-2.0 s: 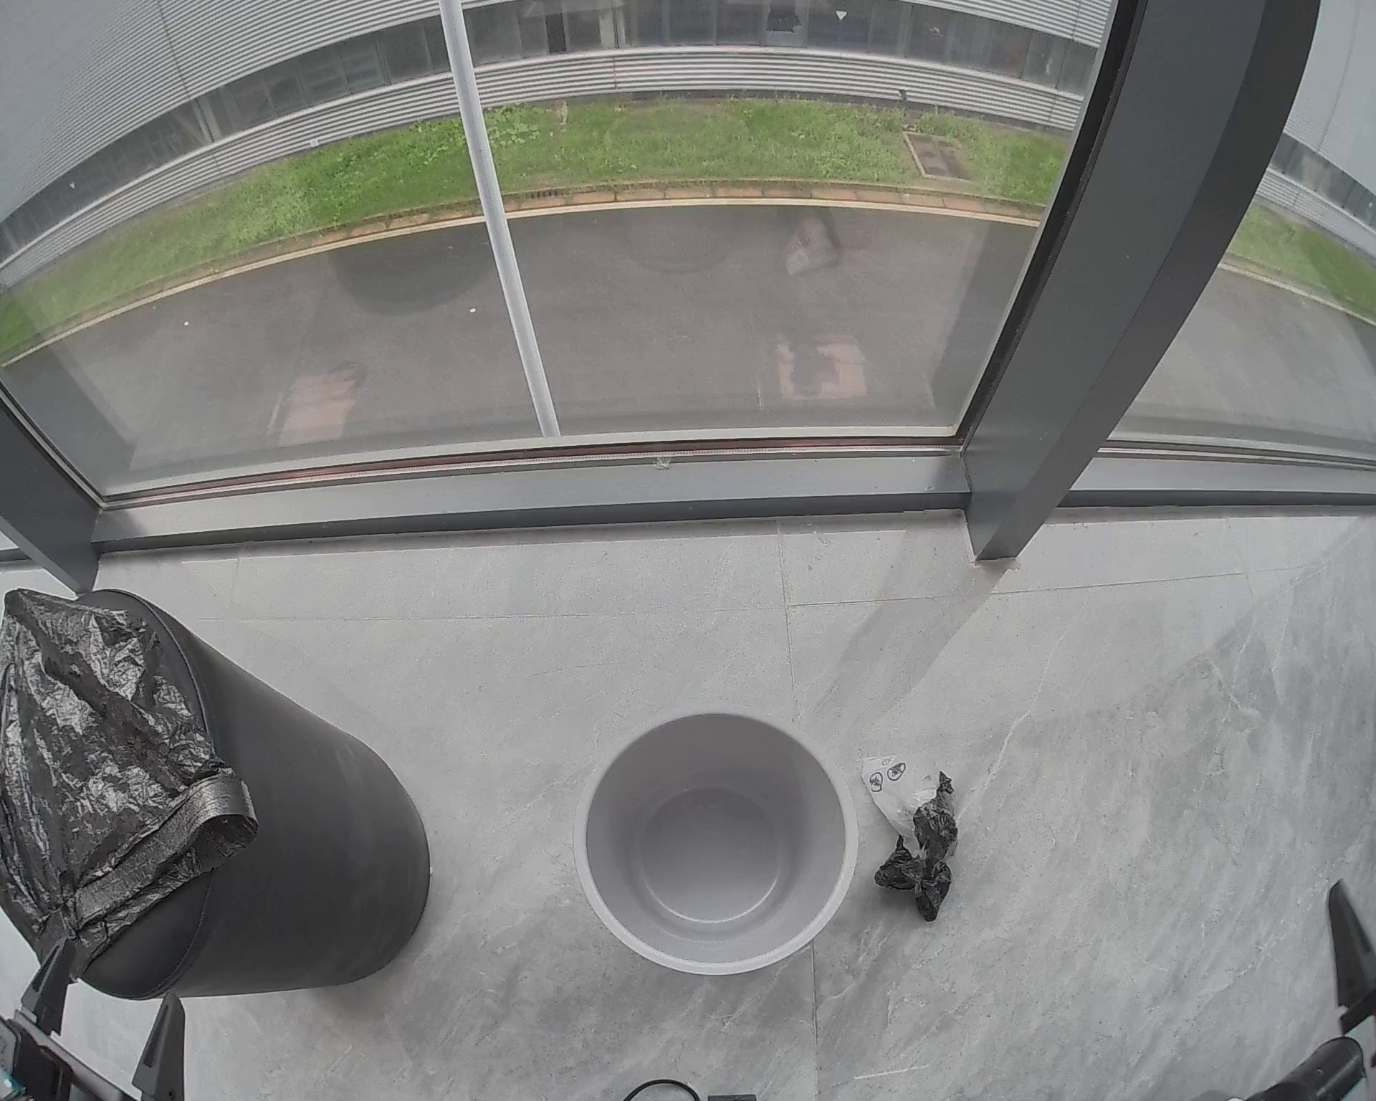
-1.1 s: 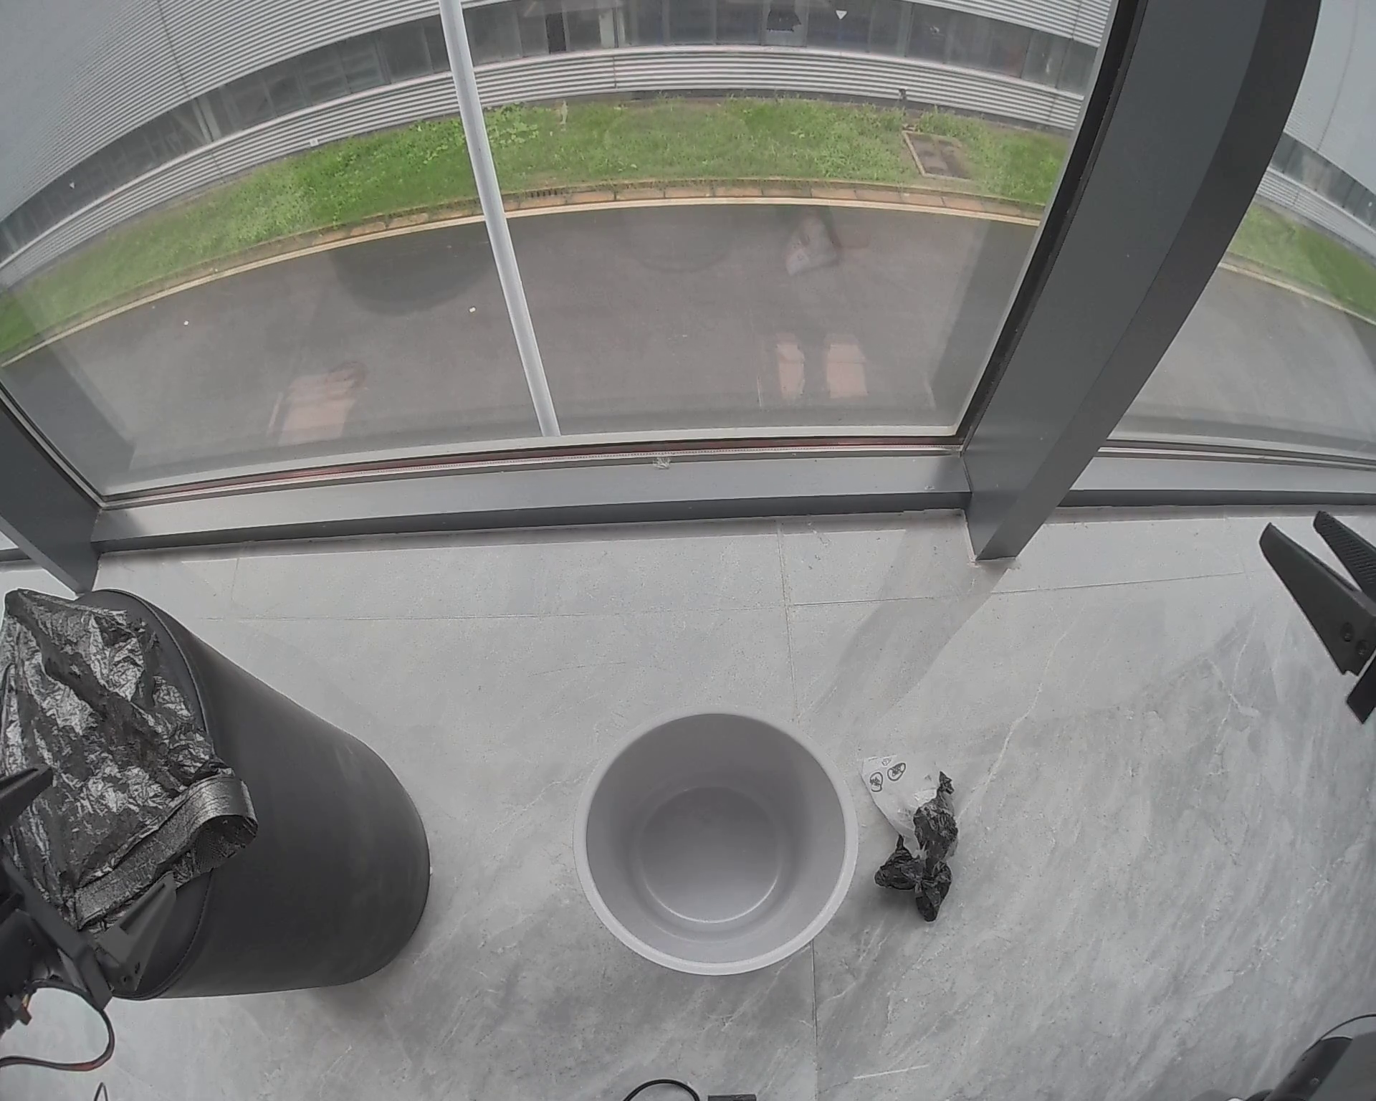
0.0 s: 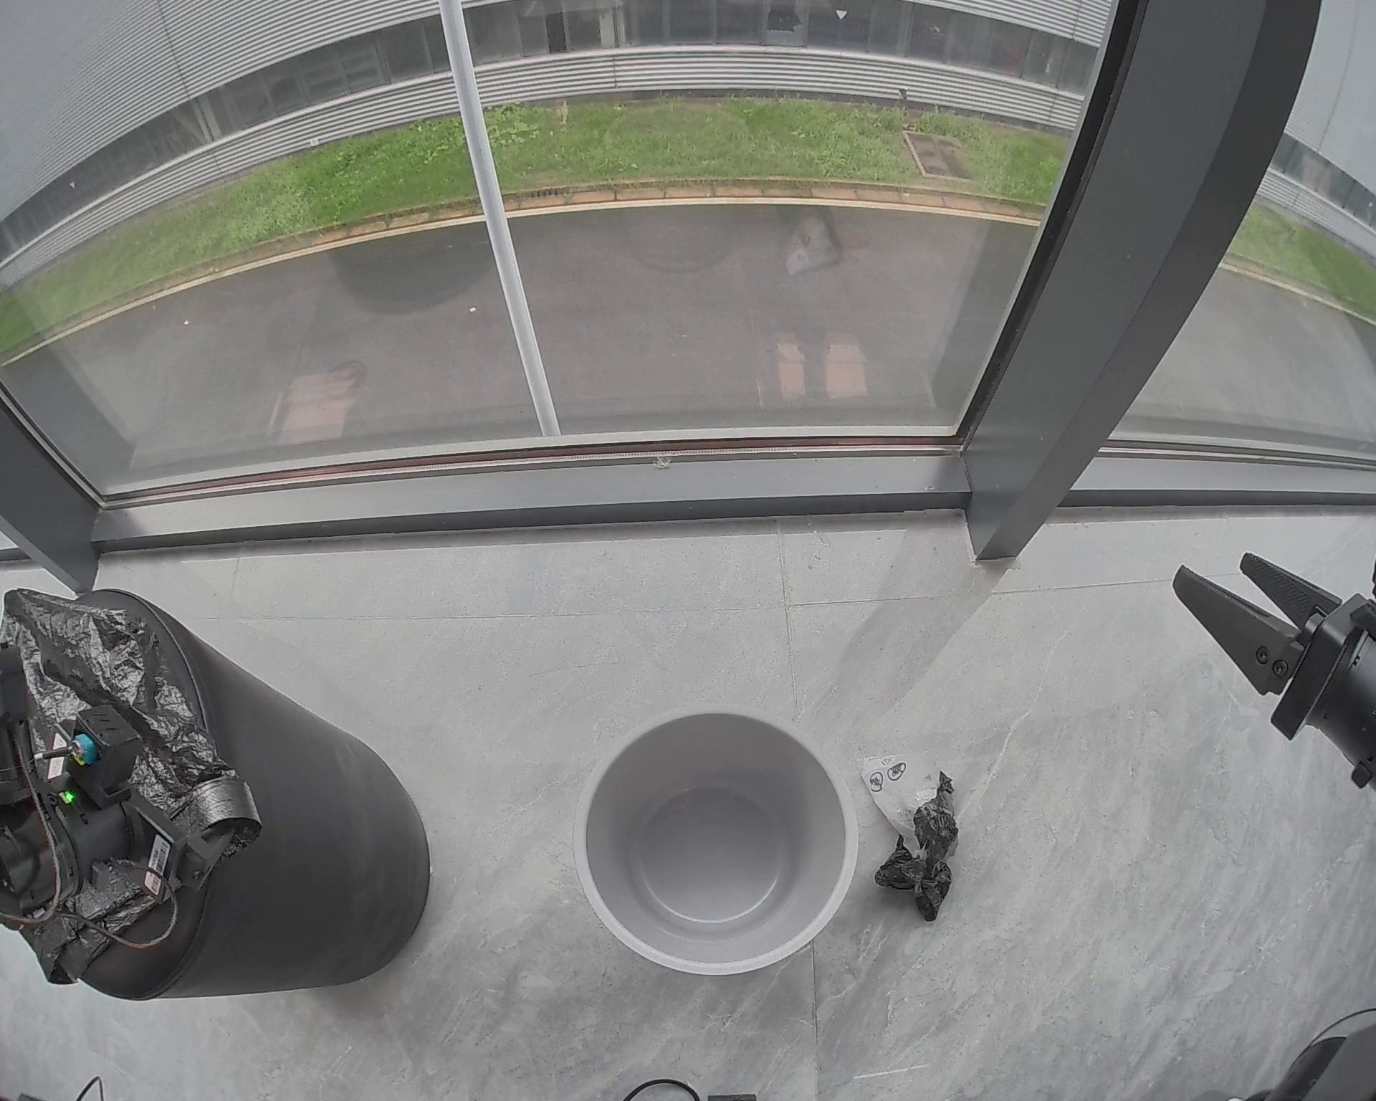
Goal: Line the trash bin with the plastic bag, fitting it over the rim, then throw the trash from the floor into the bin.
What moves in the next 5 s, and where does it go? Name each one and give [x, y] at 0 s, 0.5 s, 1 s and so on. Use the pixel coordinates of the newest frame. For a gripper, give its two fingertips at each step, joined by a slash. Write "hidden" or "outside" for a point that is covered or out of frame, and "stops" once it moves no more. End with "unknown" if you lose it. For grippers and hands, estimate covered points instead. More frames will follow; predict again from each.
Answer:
black plastic bag: [112, 776] [115, 776] [123, 742] [133, 699] [142, 656] [358, 546] [537, 438] [548, 376] [526, 368] [504, 360] [485, 368]
robot's left gripper: [134, 738]/[230, 825] [154, 732]/[234, 800] [171, 752]/[180, 759] [129, 621]/[136, 624] [190, 413]/[197, 411] [388, 293]/[397, 290] [472, 284]/[481, 280] [468, 245]/[477, 241] [421, 206]/[430, 201] [412, 208]/[421, 203] [391, 227]/[400, 221]
robot's right gripper: [1188, 573]/[1248, 561] [1188, 571]/[1249, 559] [1189, 570]/[1250, 558] [1183, 584]/[1245, 570] [1156, 623]/[1223, 602] [1123, 665]/[1192, 628] [1005, 595]/[1089, 559] [776, 579]/[898, 539] [591, 643]/[733, 599] [564, 640]/[699, 599] [561, 647]/[689, 608]

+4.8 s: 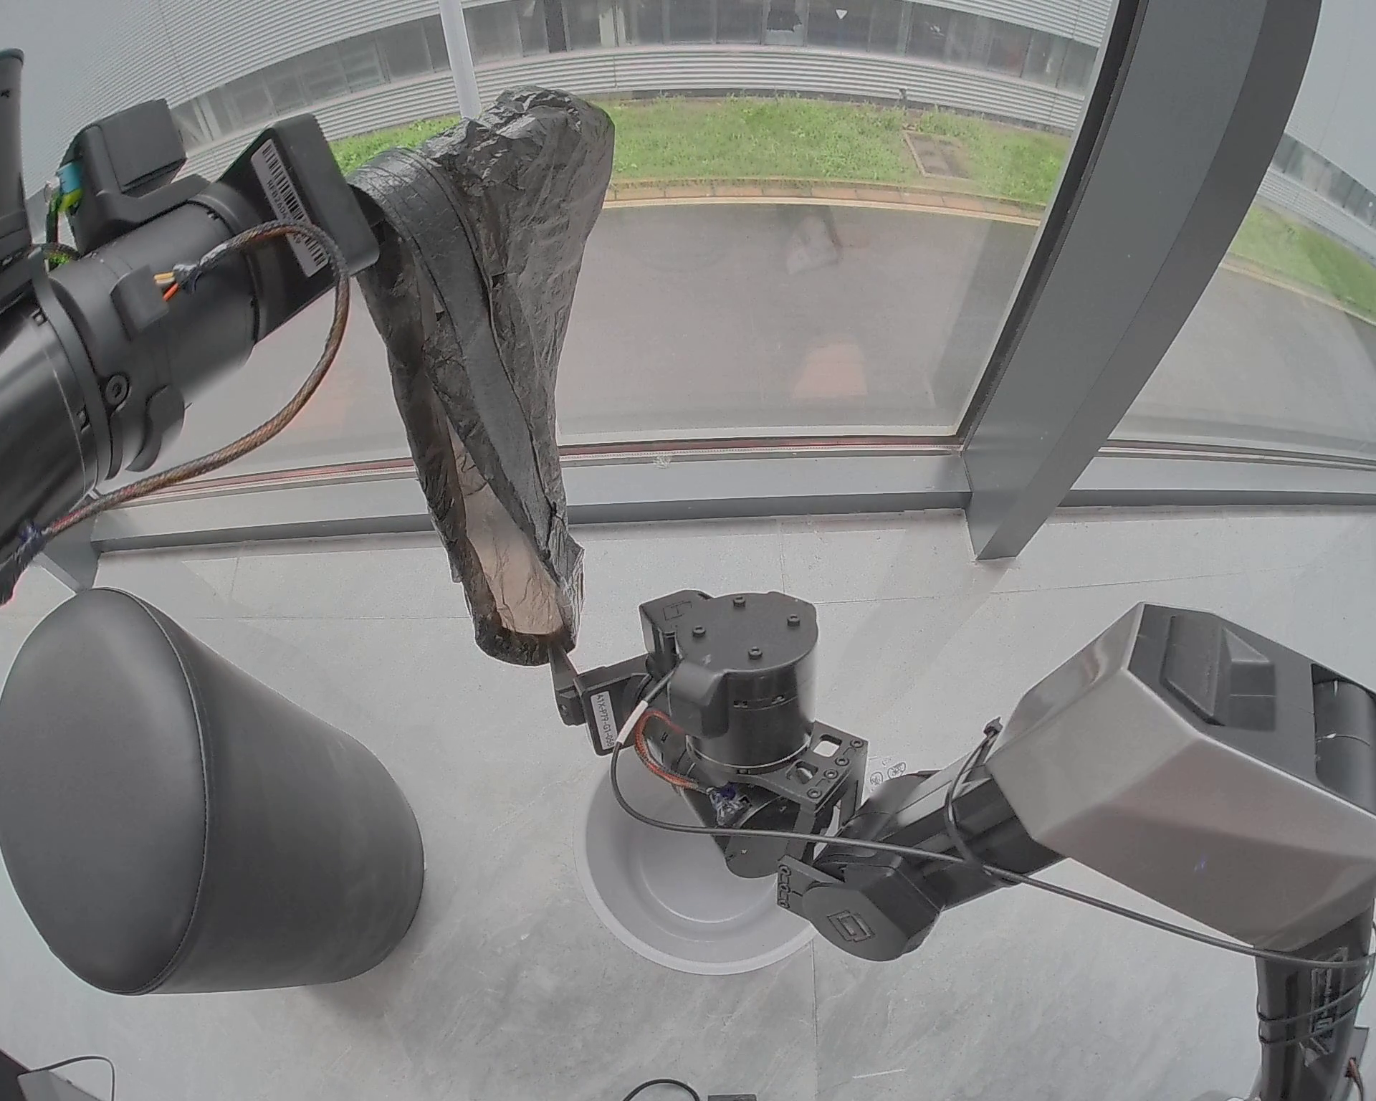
black plastic bag: [490, 355] [477, 387] [473, 387] [513, 510] [553, 634] [608, 761] [658, 843] [678, 844] [681, 829] [683, 814] [684, 796]
robot's left gripper: [399, 208]/[408, 202] [381, 240]/[390, 234] [371, 236]/[379, 230] [365, 245]/[373, 238] [397, 398]/[404, 394] [435, 554]/[440, 550] [478, 644]/[483, 640] [533, 690]/[539, 687] [561, 709]/[567, 706] [578, 726]/[584, 724] [593, 693]/[598, 690]
robot's right gripper: [560, 639]/[690, 599] [555, 651]/[682, 609] [595, 638]/[630, 626] [619, 702]/[625, 699] [658, 820]/[663, 816] [747, 1003]/[750, 999] [803, 1058]/[806, 1054] [770, 998]/[773, 995] [736, 929]/[739, 927] [744, 881]/[748, 880] [742, 809]/[746, 808]

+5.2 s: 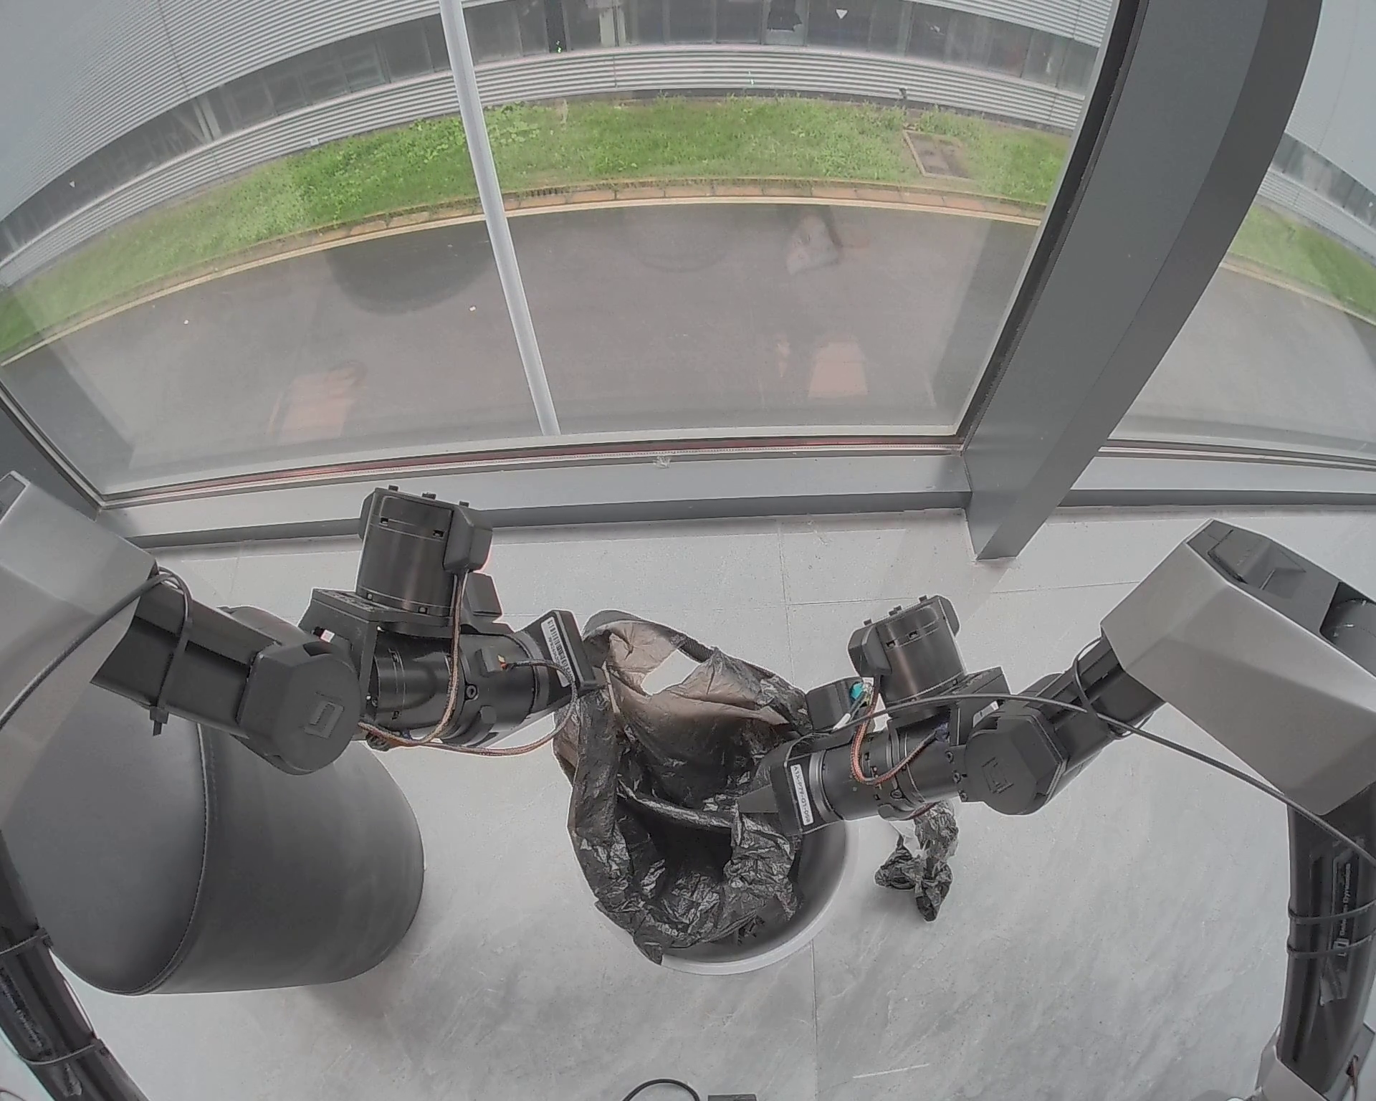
black plastic bag: [684, 787] [698, 815] [715, 834] stops
robot's left gripper: [599, 688]/[604, 685] [580, 754]/[585, 752] [573, 804]/[579, 802] [571, 793]/[577, 790] [564, 825]/[571, 823] [549, 861]/[555, 859] [564, 850]/[571, 848] [544, 841]/[612, 817] [514, 822]/[633, 793] [514, 796]/[623, 772] [559, 783]/[576, 779]
robot's right gripper: [743, 803]/[747, 802] [782, 871]/[786, 869] [816, 900]/[820, 898] [823, 913]/[826, 911] [822, 942]/[826, 940] [823, 918]/[827, 916] [833, 916]/[837, 914] [832, 915]/[836, 913] [828, 905]/[831, 903] stops

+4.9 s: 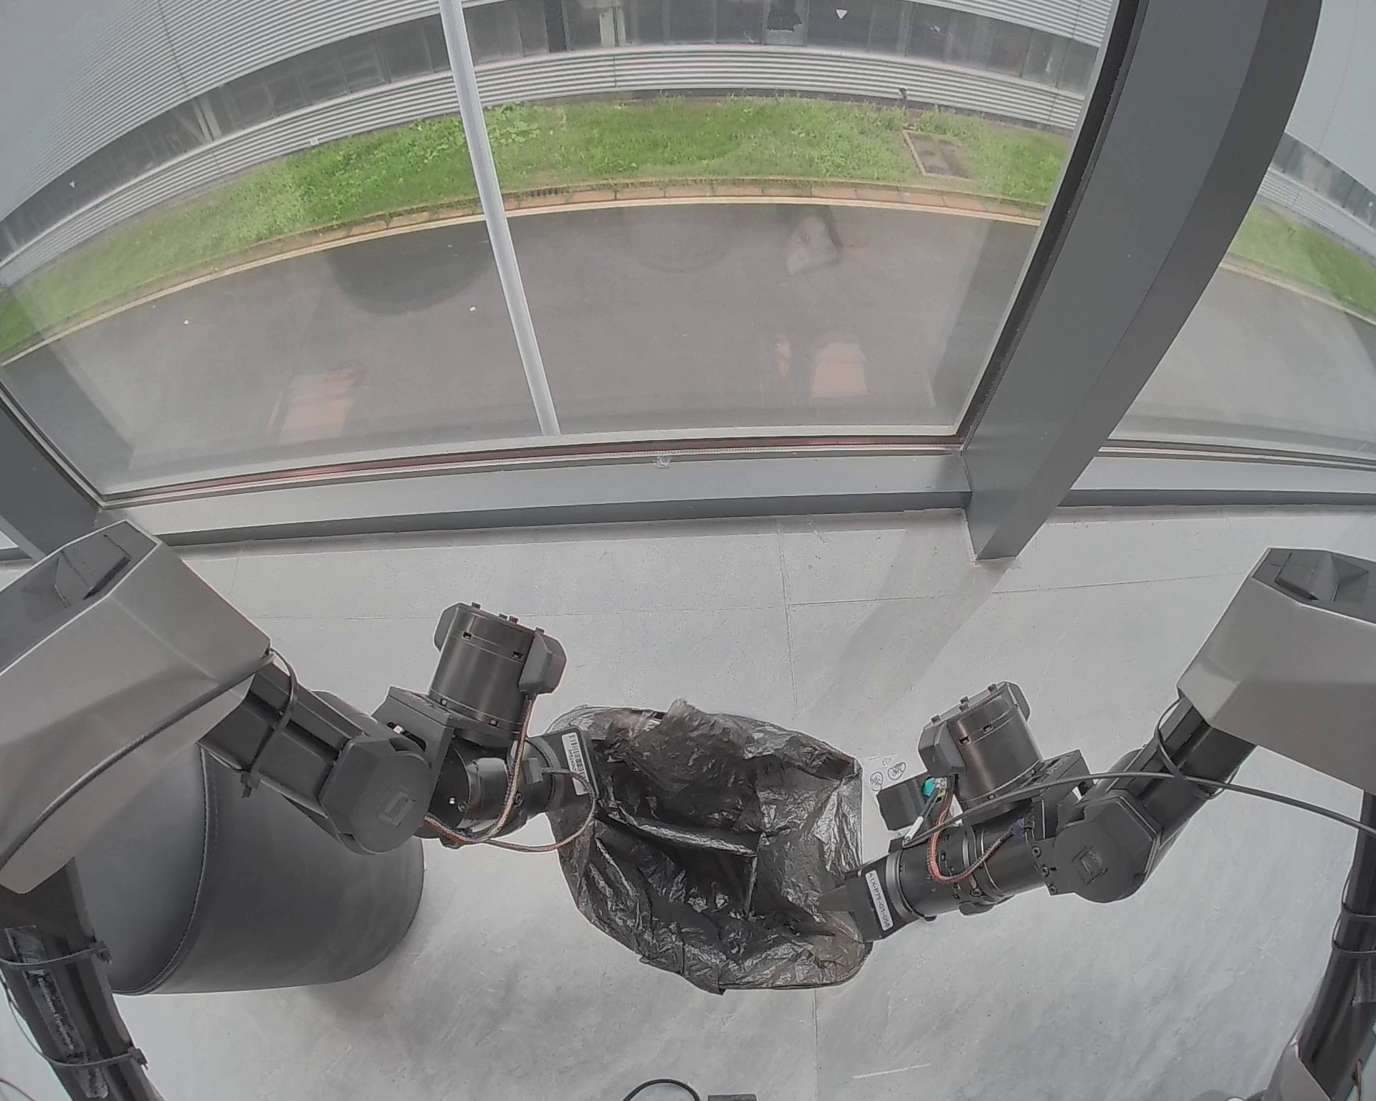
black plastic bag: [712, 843] [718, 849] [720, 863] [720, 866] [720, 861] [718, 864] [712, 878] [711, 875] [714, 860] [716, 850] [714, 847]
robot's left gripper: [543, 787]/[596, 775] [591, 801]/[597, 800] [586, 815]/[591, 814] [576, 841]/[580, 840] [595, 856]/[599, 855] [594, 852]/[598, 851] [587, 897]/[592, 896] [595, 928]/[600, 927] [579, 875]/[584, 874] [575, 851]/[579, 850] [577, 847]/[582, 846]
robot's right gripper: [824, 900]/[828, 898] [828, 906]/[832, 904] [845, 929]/[849, 926] [848, 947]/[851, 944] [837, 882]/[841, 879] [854, 856]/[858, 853] [842, 911]/[846, 908] [807, 919]/[811, 916] [831, 853]/[835, 851] [860, 827]/[864, 825] [875, 820]/[879, 817]

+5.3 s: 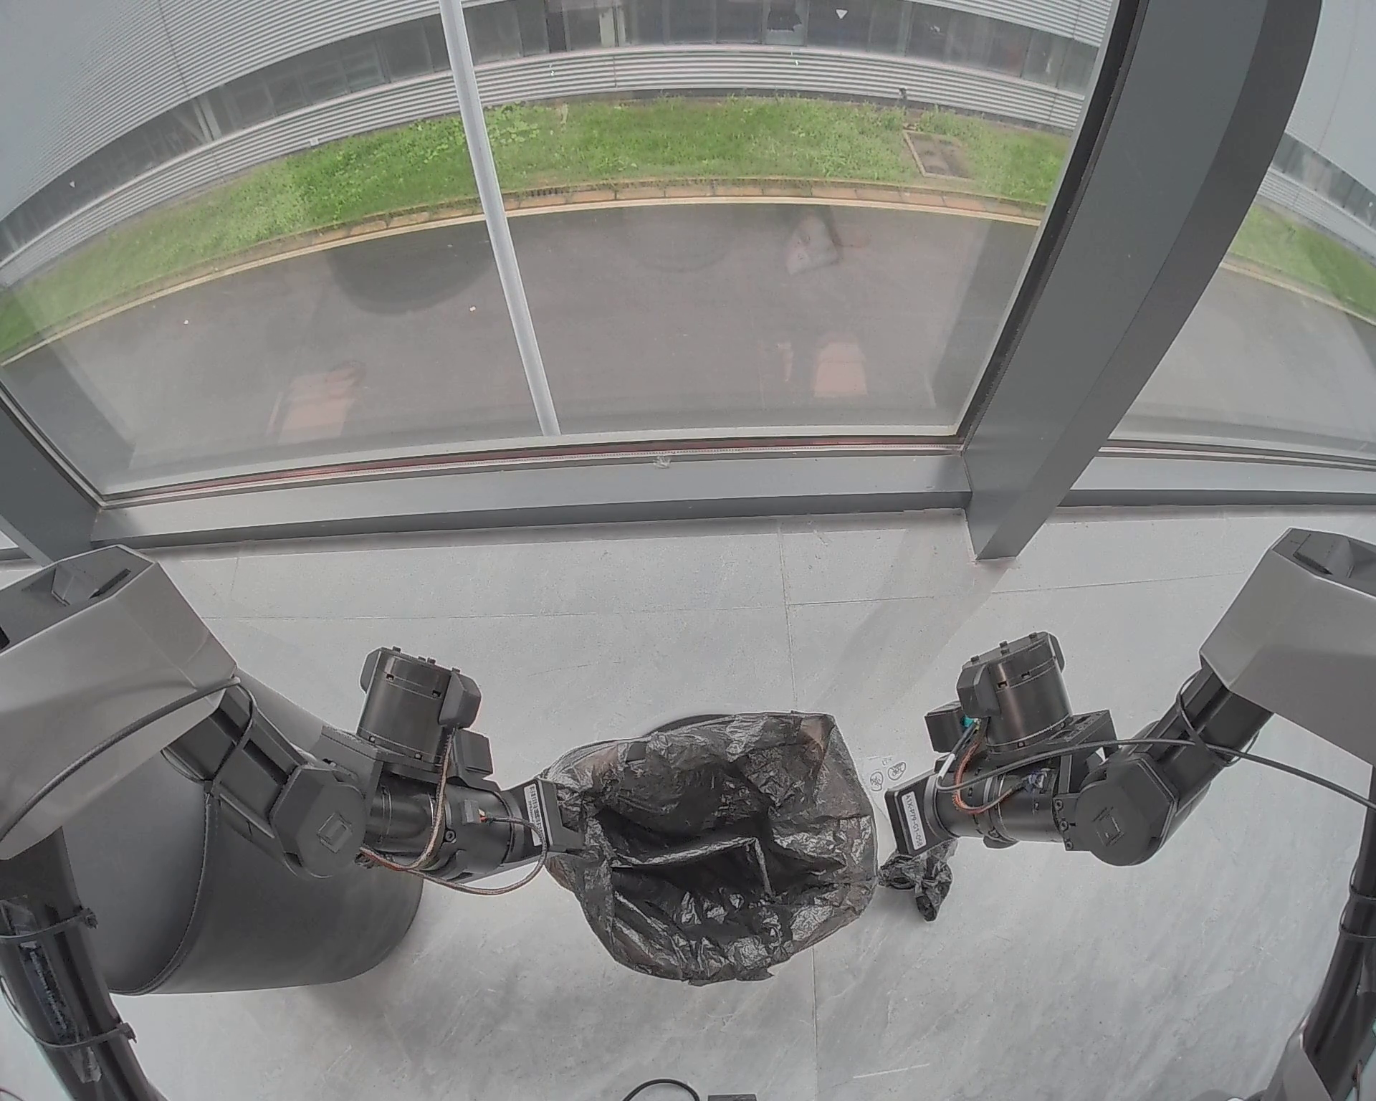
robot's left gripper: [577, 848]/[581, 846] [576, 849]/[581, 848] [570, 832]/[574, 830] [563, 824]/[568, 822] [538, 803]/[542, 802] [548, 792]/[552, 791] [538, 805]/[561, 799] [503, 812]/[585, 788] [465, 820]/[552, 800] [459, 849]/[548, 839] [483, 848]/[569, 842]
robot's right gripper: [892, 794]/[896, 793] [831, 779]/[923, 740] [754, 751]/[847, 708] [719, 721]/[813, 682] [718, 688]/[812, 653] [723, 678]/[816, 645] [723, 675]/[816, 643] [724, 676]/[817, 645] stops

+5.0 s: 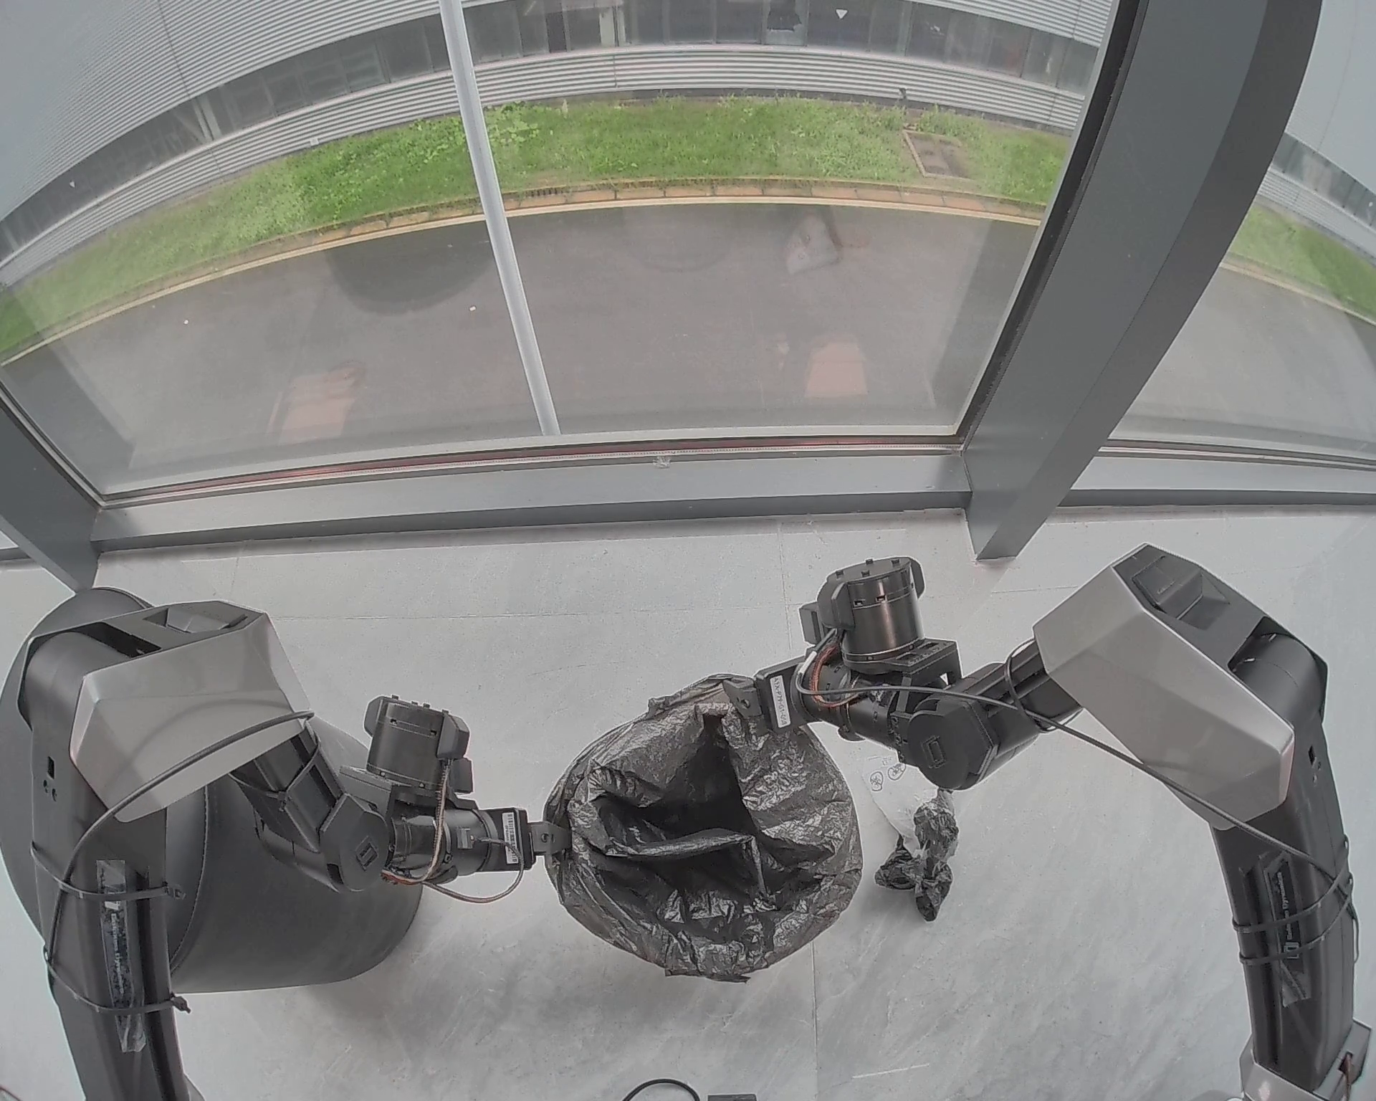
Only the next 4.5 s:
robot's left gripper: [483, 848]/[569, 842] [487, 835]/[574, 828] [469, 811]/[562, 803] [440, 799]/[534, 791] [435, 802]/[530, 795] [437, 804]/[531, 798] [411, 794]/[507, 790] [257, 726]/[356, 754] [106, 833]/[205, 894] [59, 912]/[164, 971]
robot's right gripper: [732, 683]/[823, 653] [746, 679]/[836, 651] [738, 698]/[829, 661] [755, 747]/[844, 697] [766, 769]/[852, 717] [778, 783]/[861, 730] [759, 776]/[852, 722] [822, 617]/[930, 584] [896, 497]/[1010, 491] [935, 434]/[1052, 434]

